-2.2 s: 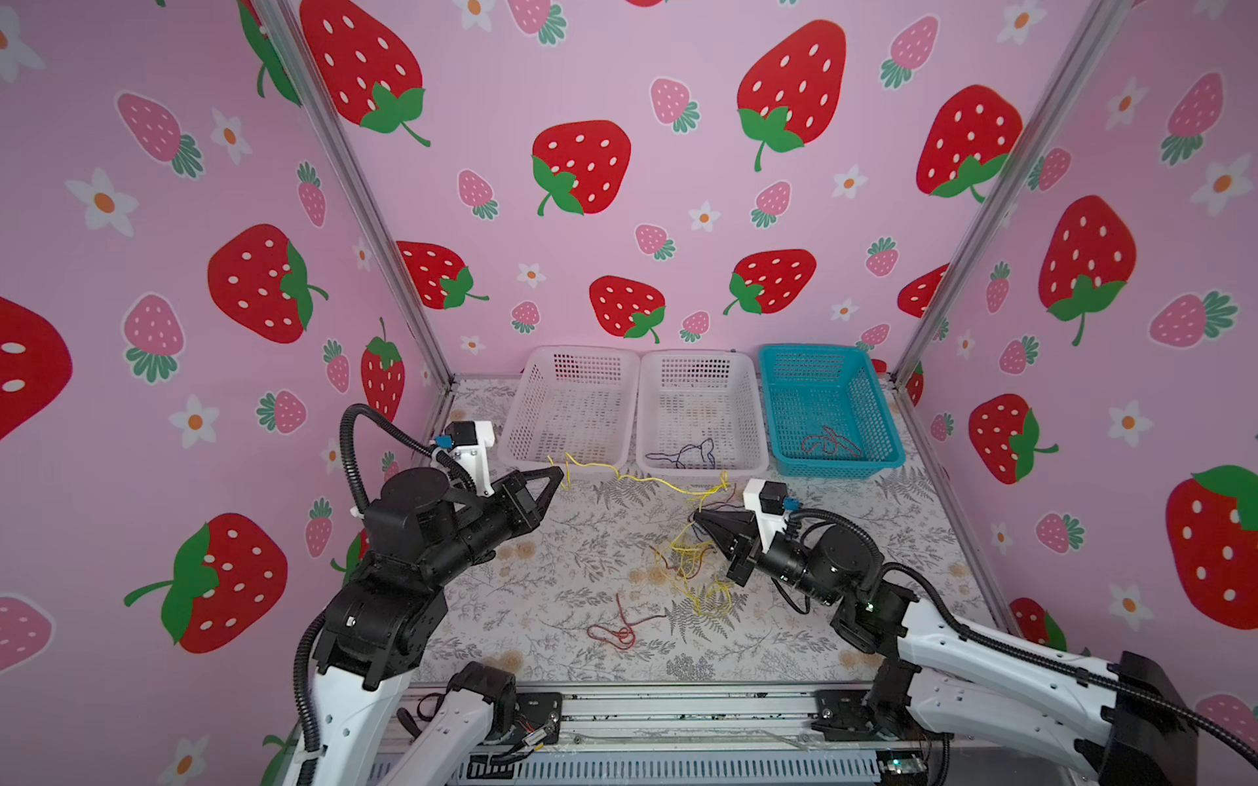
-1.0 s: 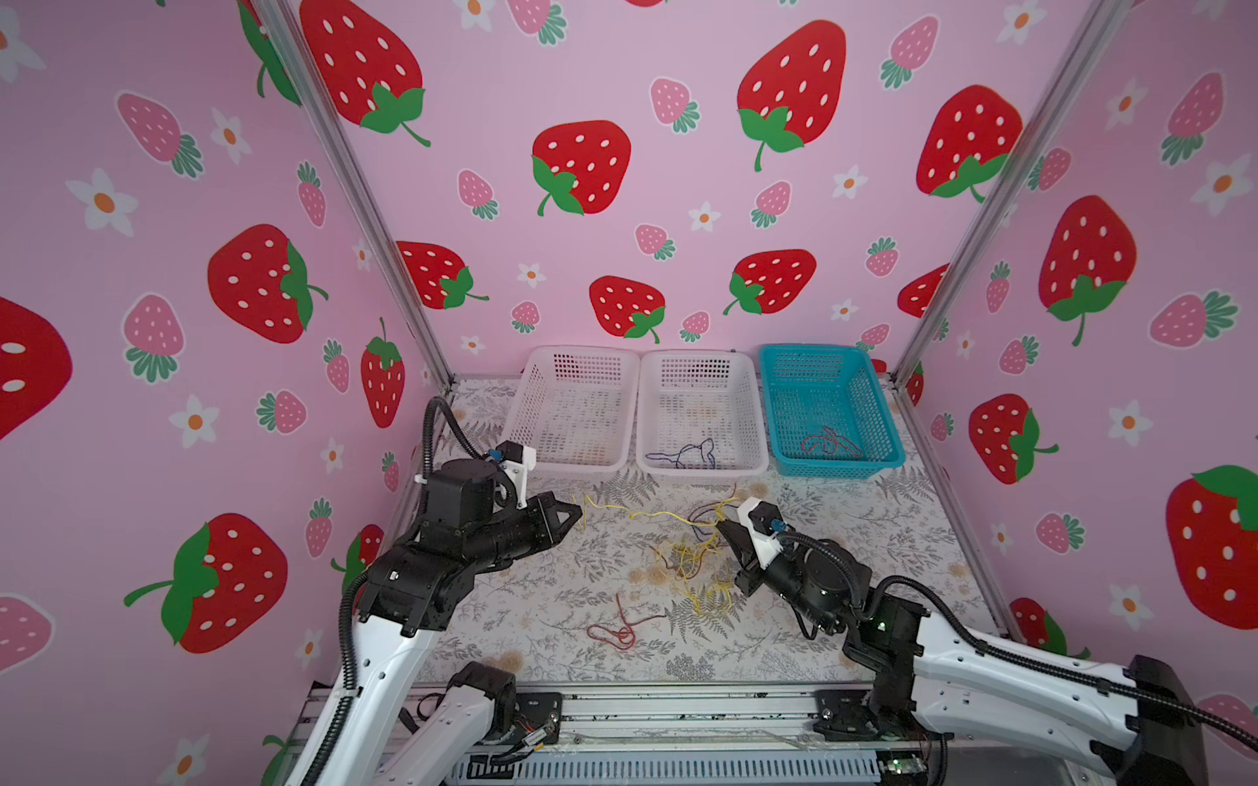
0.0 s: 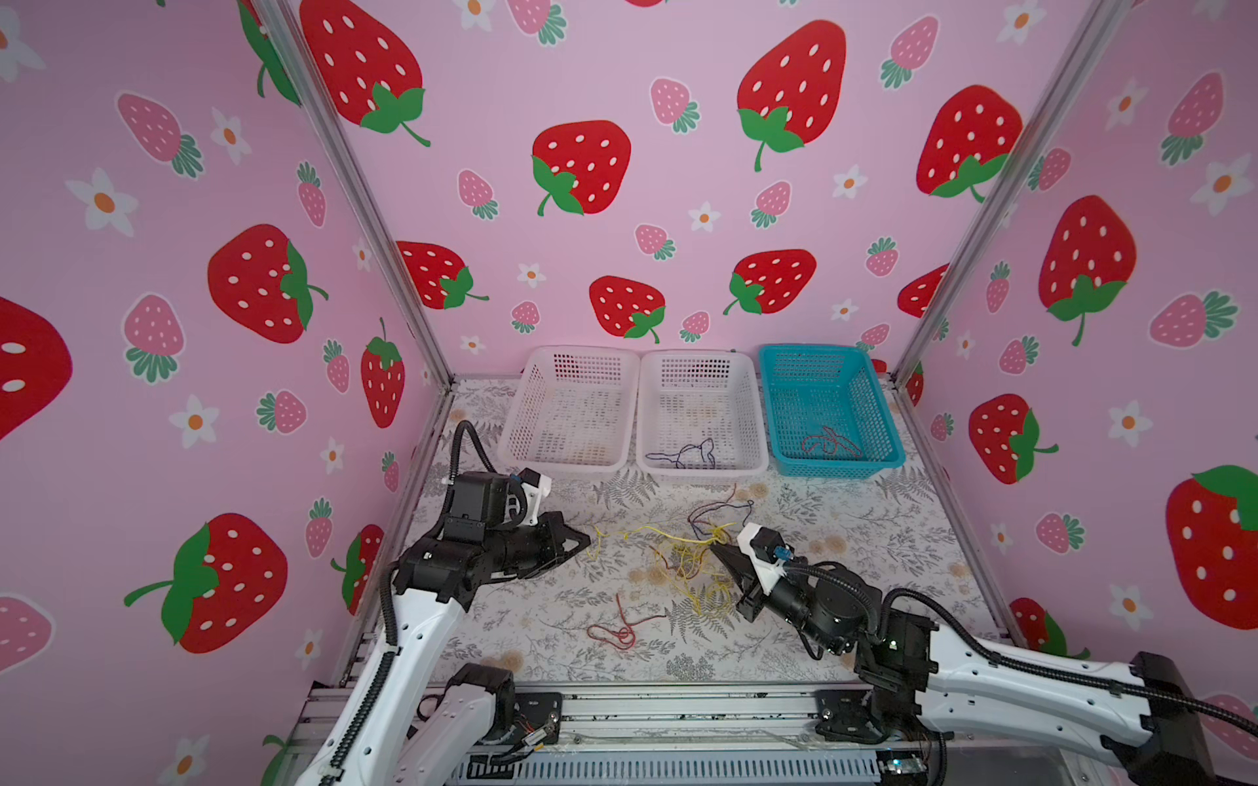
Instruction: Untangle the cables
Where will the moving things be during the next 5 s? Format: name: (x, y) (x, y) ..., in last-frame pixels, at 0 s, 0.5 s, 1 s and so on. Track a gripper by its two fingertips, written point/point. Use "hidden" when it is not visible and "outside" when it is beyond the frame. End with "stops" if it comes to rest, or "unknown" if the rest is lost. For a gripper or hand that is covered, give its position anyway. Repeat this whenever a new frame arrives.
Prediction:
yellow cable: (670, 534) (677, 540) (671, 530) (678, 526) (681, 522) (678, 518) (677, 520) (684, 527) (664, 468) (651, 454) (647, 447)
robot's left gripper: (589, 541)/(589, 540) (609, 565)/(609, 565) (620, 569)/(620, 569) (614, 560)/(631, 554) (611, 546)/(627, 544) (622, 533)/(622, 533) (603, 548)/(603, 548) (605, 558)/(606, 558) (574, 497)/(575, 497) (551, 475)/(551, 475) (545, 459)/(545, 459)
robot's right gripper: (712, 546)/(712, 546) (696, 545)/(696, 545) (673, 538)/(673, 538) (681, 537)/(681, 537) (689, 540)/(689, 540) (689, 545)/(689, 545) (720, 517)/(720, 517) (721, 511)/(721, 511) (744, 500)/(744, 500) (742, 504)/(742, 504) (736, 508)/(736, 508)

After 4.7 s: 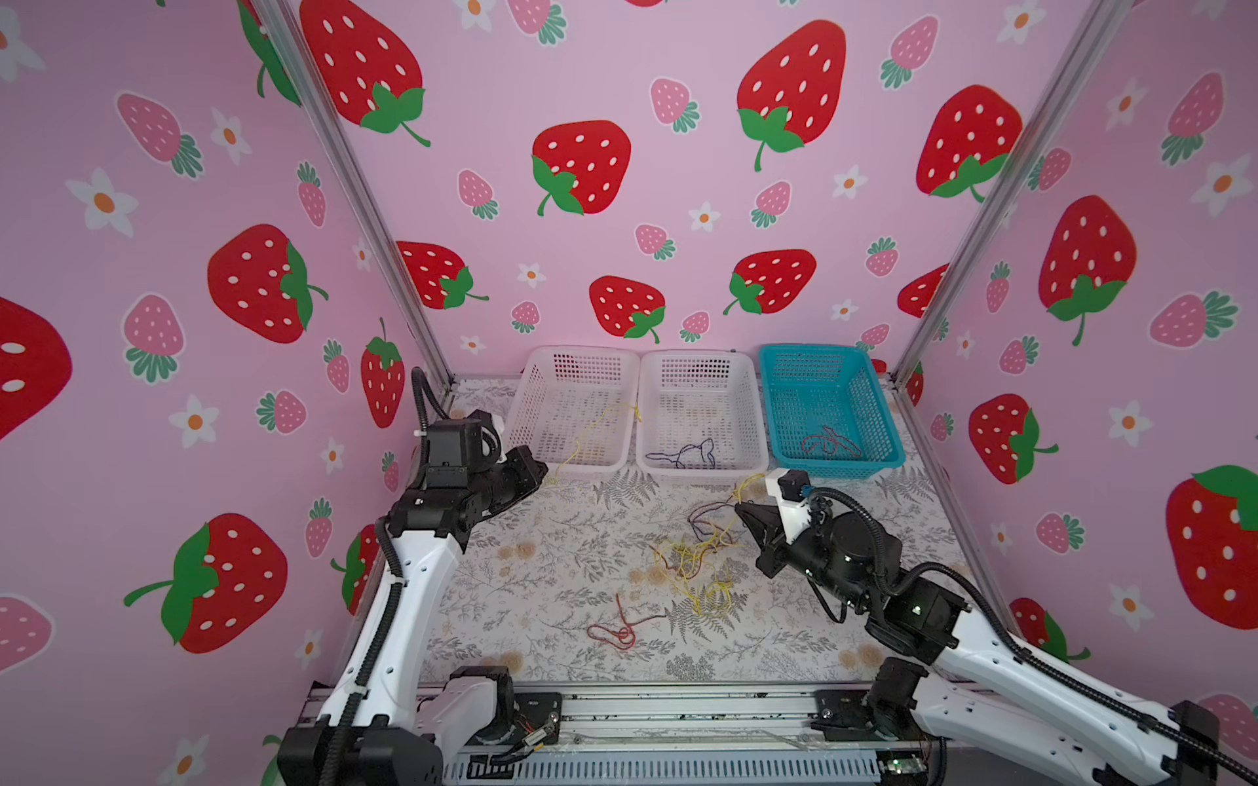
yellow cable: (649, 450) (646, 446) (643, 440) (625, 435) (604, 428) (582, 417) (573, 426) stops
robot's left gripper: (545, 468)/(546, 468) (542, 446)/(543, 445) (546, 435)/(547, 435) (539, 426)/(554, 415) (505, 443)/(537, 423) (488, 516)/(533, 496) stops
robot's right gripper: (738, 505)/(738, 505) (735, 511)/(735, 511) (732, 509)/(732, 509) (715, 505)/(715, 505) (651, 461)/(651, 461) (597, 399)/(597, 399) (580, 401)/(580, 401) (576, 415)/(587, 410) (614, 439)/(636, 422) (642, 567)/(661, 544) (623, 617)/(636, 603)

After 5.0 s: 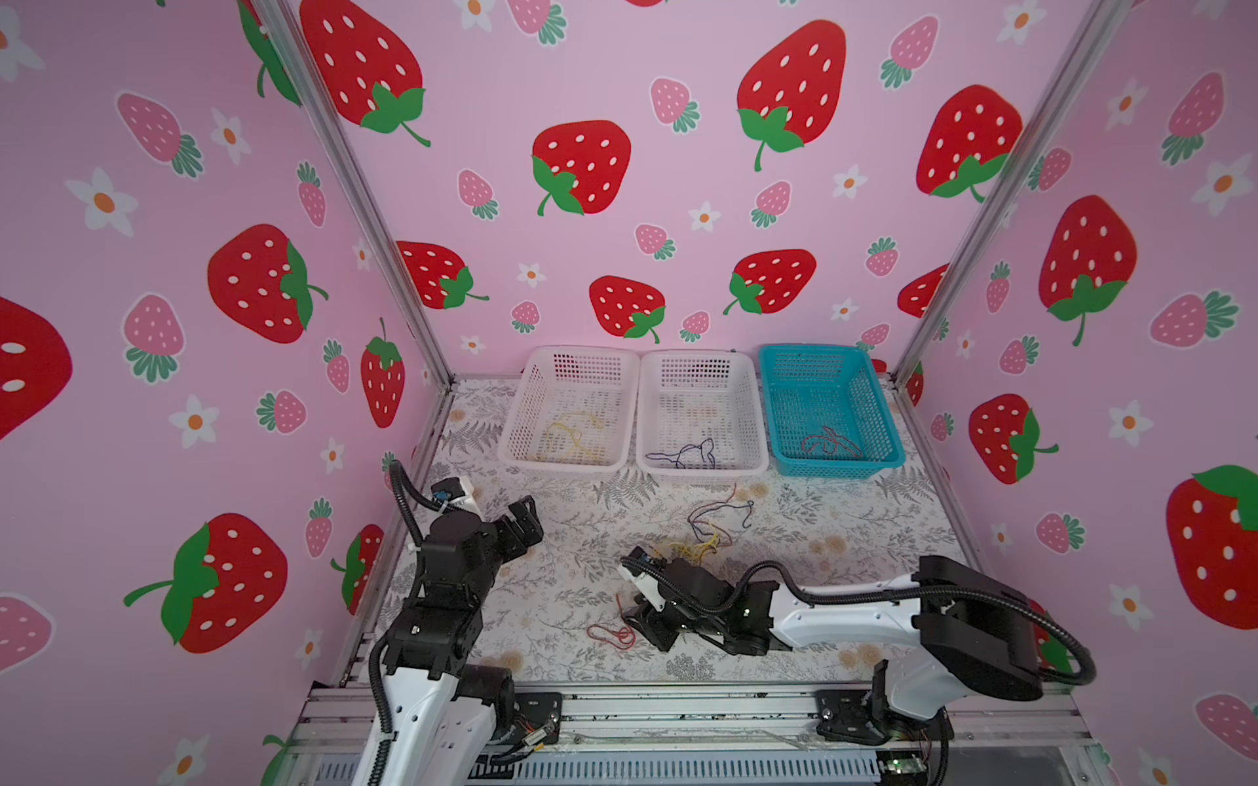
red cable: (623, 627) (623, 629) (614, 608) (649, 548) (761, 438) (788, 442) (816, 446) stops
yellow cable: (688, 580) (676, 576) (672, 576) (668, 576) stops
robot's left gripper: (484, 522)/(531, 500) (485, 524)/(531, 503) (485, 524)/(532, 503) (486, 524)/(533, 503) (490, 526)/(535, 505) (491, 528)/(534, 503) (499, 528)/(542, 505) (513, 531)/(555, 511) (533, 538)/(572, 519) (552, 562)/(589, 543) (578, 575)/(615, 559)
robot's right gripper: (623, 617)/(636, 603) (611, 621)/(619, 612) (613, 612)/(613, 612) (629, 545)/(629, 545) (769, 421)/(770, 421) (832, 403)/(832, 403) (835, 400)/(846, 407) (801, 385)/(825, 398) (717, 476)/(743, 476) (696, 545)/(719, 540) (694, 556)/(713, 551)

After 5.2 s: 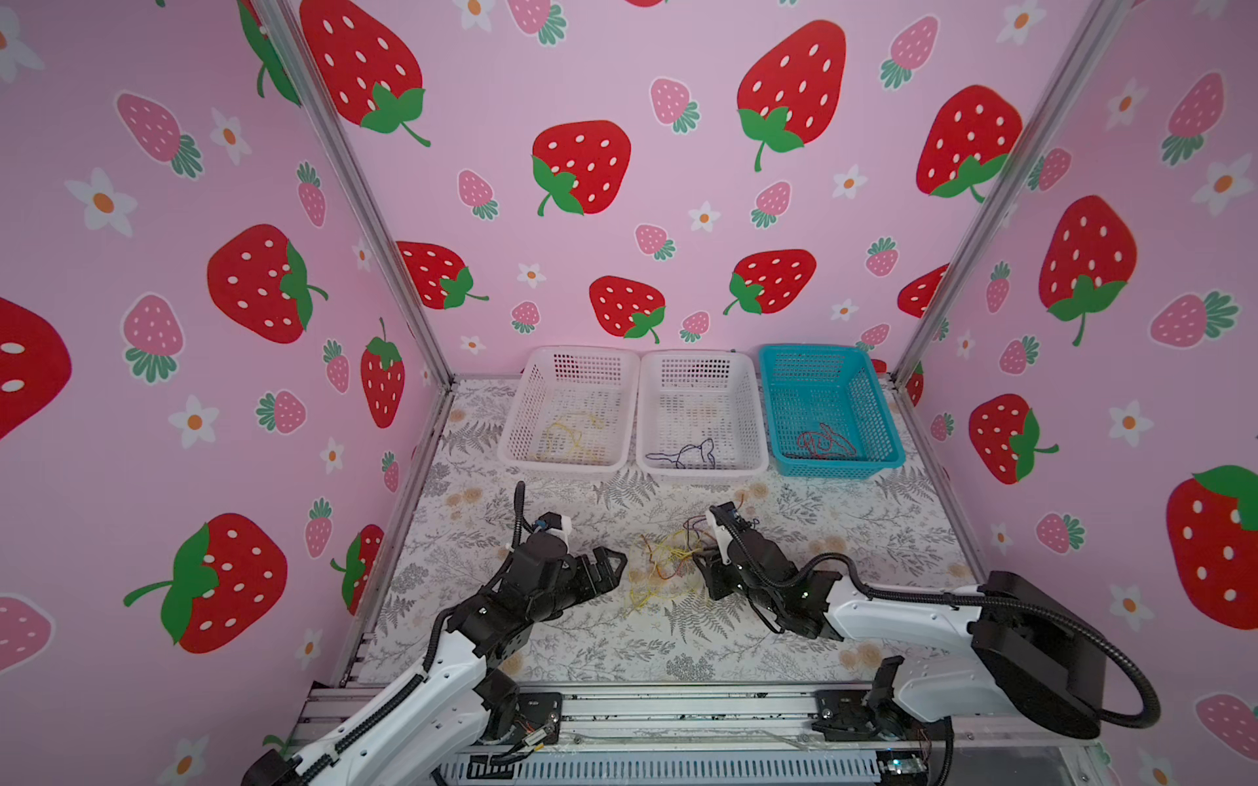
yellow cable: (680, 558) (678, 559) (676, 560) (674, 559) (673, 558) (672, 563) (669, 555) (665, 554) (654, 558) (647, 556) (647, 544)
yellow cable: (658, 576) (656, 578) (653, 580) (650, 583) (647, 587) (647, 575) (642, 551) (638, 546) (631, 550) stops
red cable: (688, 544) (686, 544) (684, 544) (680, 547) (677, 550) (681, 560) (680, 557) (677, 556) (669, 564) stops
dark blue cable: (719, 533) (718, 533) (717, 533) (718, 535) (719, 538) (719, 548) (716, 545) (714, 546) (707, 555) stops
robot's left gripper: (588, 574)/(624, 559) (609, 579)/(639, 566) (618, 577)/(634, 571) (620, 582)/(633, 576) (627, 578)/(628, 578) (619, 560)/(619, 560) (623, 543)/(623, 543) (626, 537)/(626, 537) (623, 541)/(624, 541) stops
robot's right gripper: (694, 556)/(705, 553) (695, 562)/(702, 559) (685, 563)/(699, 557) (685, 558)/(686, 557) (686, 563)/(688, 562) (709, 558)/(712, 556) (700, 566)/(715, 554) (688, 573)/(700, 553) (676, 572)/(692, 551) (645, 605)/(657, 584) (659, 571)/(660, 570)

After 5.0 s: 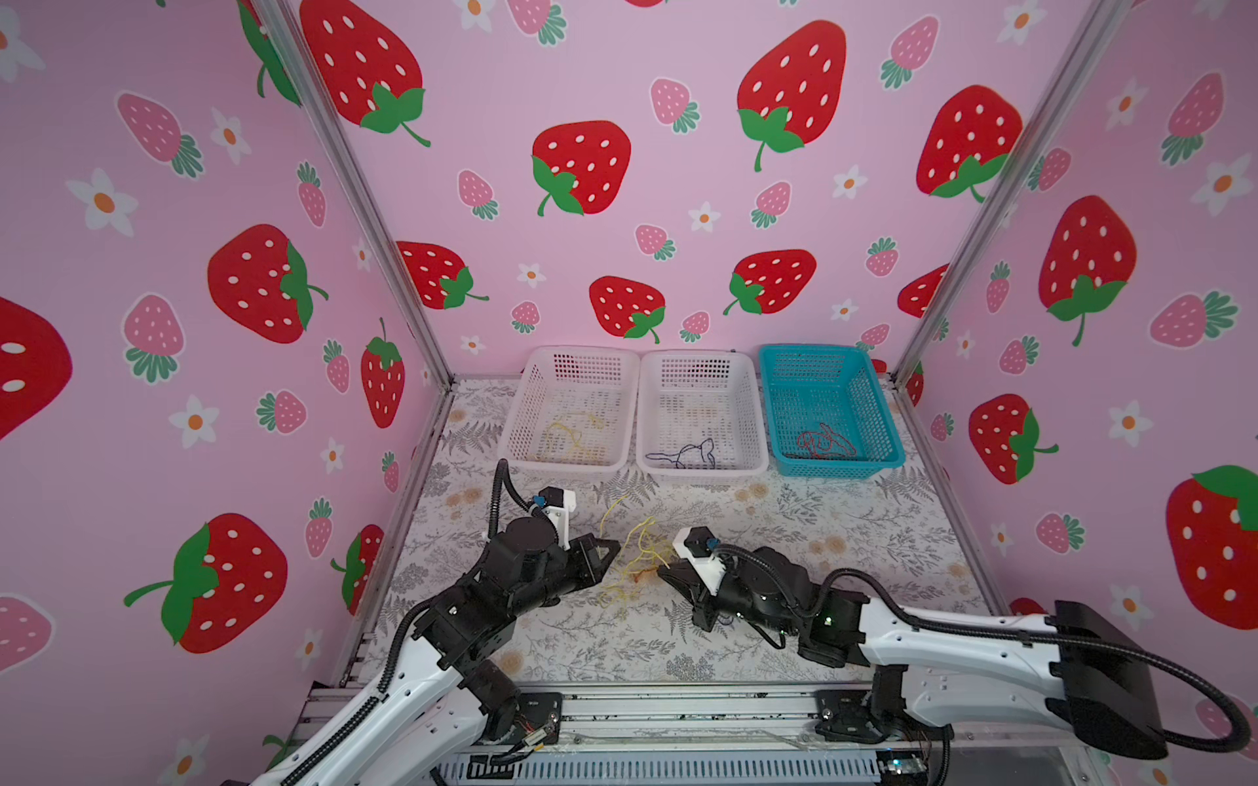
yellow cable: (647, 544) (712, 495) (735, 499) (727, 521) (690, 560) (681, 566) (682, 558) (658, 555) (655, 531) (647, 440) (597, 399)
yellow cable: (627, 554) (631, 531) (633, 556) (629, 552) (629, 562) (629, 562) (633, 571) (633, 582) (639, 582) (650, 569) (655, 568)
red cable: (668, 564) (684, 493) (694, 513) (696, 550) (666, 574) (661, 572) (668, 579) (667, 577) (675, 574) (684, 568) (684, 568)
dark blue cable: (702, 562) (721, 511) (745, 542) (749, 562) (706, 611) (667, 644) (658, 664) stops
robot's left gripper: (618, 545)/(618, 545) (595, 549)/(596, 549) (576, 554)/(576, 554) (563, 553)/(563, 553) (583, 546)/(583, 545) (583, 539)/(584, 538) (579, 538)/(580, 538) (581, 538)/(581, 538) (577, 546)/(577, 546) (564, 553)/(565, 553) (560, 558)/(560, 558)
robot's right gripper: (659, 571)/(660, 570) (756, 502)/(756, 502) (795, 499)/(796, 499) (794, 515)/(794, 515) (732, 553)/(732, 553) (704, 578)/(705, 578) (712, 577)/(712, 576) (677, 574)/(677, 573) (686, 563)/(686, 562) (677, 445)/(678, 444) (615, 373)/(616, 373)

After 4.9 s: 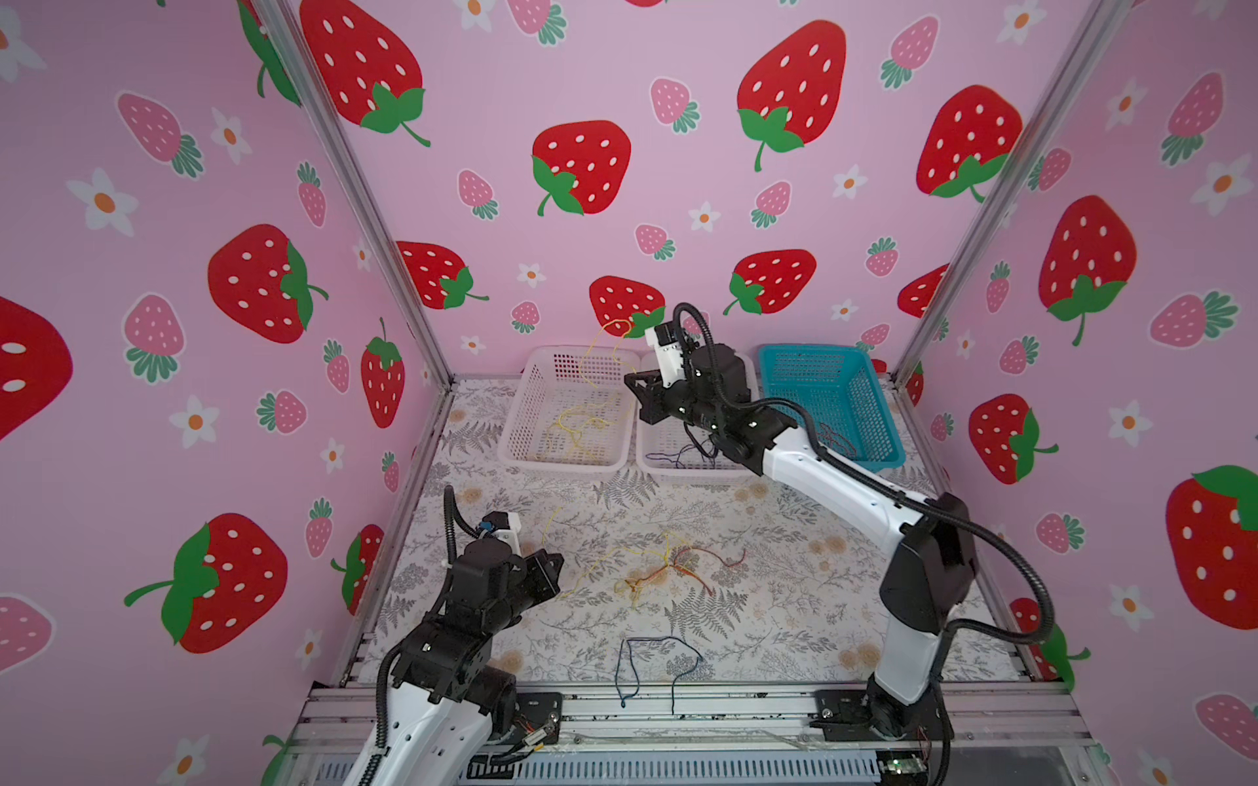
yellow cable: (600, 393) (585, 424) stops
yellow cable: (655, 568) (655, 568) (655, 568) (650, 567) (645, 565) (639, 563) (631, 558) (623, 552) (596, 540) (548, 497) (566, 503)
red cable: (684, 568) (684, 568) (684, 568) (679, 568) (673, 568) (668, 568) (664, 567) (660, 566) (662, 589) (682, 578) (700, 556)
robot's left gripper: (561, 558)/(561, 558) (560, 557)/(561, 557) (557, 557)/(558, 557) (562, 553)/(562, 553) (557, 548)/(557, 548) (556, 549)/(556, 549) (554, 550)/(555, 550) (555, 550)/(556, 550) (536, 525)/(537, 525) (479, 483)/(480, 483) (500, 490)/(501, 490)
robot's right gripper: (627, 379)/(627, 379) (594, 392)/(595, 392) (595, 401)/(612, 394) (679, 518)/(697, 501) (691, 582)/(707, 565) (680, 591)/(695, 577) (685, 574)/(685, 574) (682, 587)/(683, 586) (685, 610)/(685, 610) (715, 600)/(716, 599) (723, 576)/(724, 576)

